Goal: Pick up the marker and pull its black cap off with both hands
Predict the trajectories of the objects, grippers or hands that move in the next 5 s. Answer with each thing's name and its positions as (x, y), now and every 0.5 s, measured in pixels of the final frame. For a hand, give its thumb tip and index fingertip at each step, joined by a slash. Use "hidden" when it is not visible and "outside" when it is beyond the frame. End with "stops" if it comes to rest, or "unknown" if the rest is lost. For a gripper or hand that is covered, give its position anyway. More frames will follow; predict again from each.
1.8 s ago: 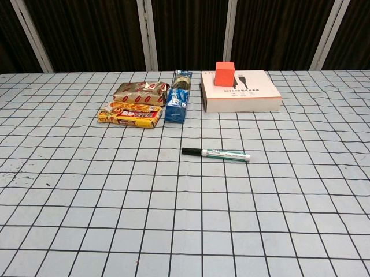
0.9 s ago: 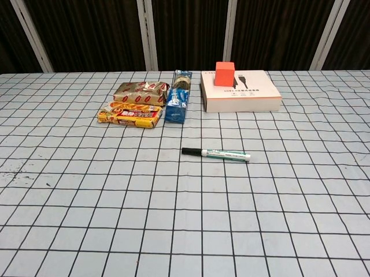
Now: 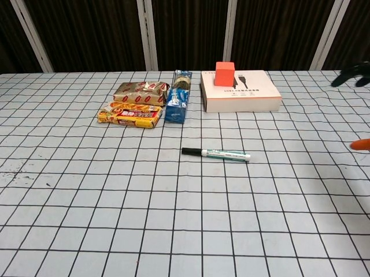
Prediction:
white and green marker: (224, 155) (224, 155) (224, 155) (224, 155) (224, 155) (224, 155) (223, 155) (219, 150) (222, 136) (230, 116) (230, 89)
black marker cap: (191, 152) (191, 152) (191, 152) (191, 152) (191, 152) (192, 152) (190, 152) (186, 149) (188, 134) (191, 113) (182, 87)
right robot hand: (353, 145)/(334, 85) (234, 150)/(227, 113) (231, 155)/(228, 129) (229, 158)/(228, 140) (229, 159)/(229, 146) (232, 160)/(234, 150) (231, 161)/(232, 150) (227, 156)/(229, 146) (233, 142)/(234, 132) (241, 122)/(242, 111) (242, 96)/(243, 83)

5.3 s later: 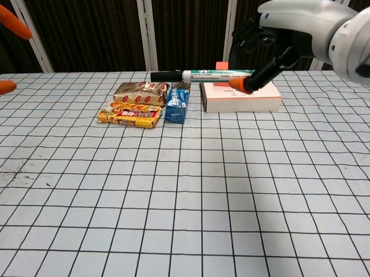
white and green marker: (217, 76) (186, 82) (152, 80) (139, 77) (141, 78) (131, 74) (128, 73) (127, 72) (129, 71) stops
black marker cap: (166, 76) (135, 83) (101, 81) (89, 80) (93, 82) (83, 80) (81, 79) (80, 79) (82, 79) (83, 81) (84, 83)
left robot hand: (14, 85)/(29, 36) (42, 79)/(54, 39) (53, 87)/(64, 48) (58, 88)/(69, 49) (51, 84)/(61, 46) (57, 87)/(66, 51) (67, 90)/(75, 57) (76, 92)/(82, 64) (85, 95)/(90, 69) (89, 94)/(93, 70) (91, 93)/(94, 73)
right robot hand: (231, 83)/(232, 69) (200, 88)/(202, 75) (171, 86)/(174, 72) (158, 83)/(163, 68) (159, 83)/(164, 69) (150, 78)/(156, 65) (147, 77)/(153, 63) (146, 75)/(152, 61) (148, 74)/(154, 60) stops

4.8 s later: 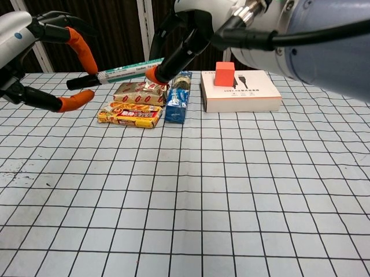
white and green marker: (129, 71) (132, 71) (135, 72) (135, 70) (164, 69) (204, 101) (210, 139) (202, 159) (199, 160) (203, 155) (208, 156)
black marker cap: (83, 82) (86, 84) (88, 85) (85, 82) (55, 74) (15, 94) (47, 129) (83, 154) (97, 165) (101, 170) (101, 171)
left robot hand: (91, 93)/(94, 72) (90, 91)/(94, 74) (92, 92)/(95, 76) (88, 89)/(91, 73) (58, 83)/(61, 65) (17, 101)/(18, 85) (49, 135)/(52, 121) (84, 160)/(88, 148) (94, 166)/(103, 139) (68, 139)/(79, 95) (0, 98)/(6, 38)
right robot hand: (148, 73)/(154, 59) (149, 73)/(155, 58) (151, 73)/(157, 58) (156, 71)/(161, 57) (183, 70)/(188, 57) (220, 105)/(223, 92) (224, 143)/(226, 131) (215, 163)/(217, 152) (212, 164)/(214, 153) (215, 160)/(218, 149) (220, 160)/(222, 142)

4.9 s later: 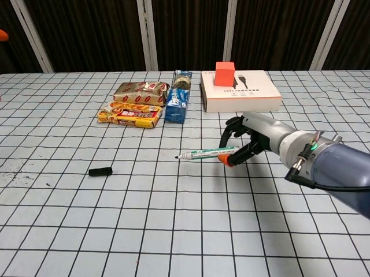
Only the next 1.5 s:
white and green marker: (208, 153) (205, 167) stops
right robot hand: (220, 157)/(222, 147) (220, 170)/(220, 122) (225, 155)/(224, 103) (368, 121)/(369, 72)

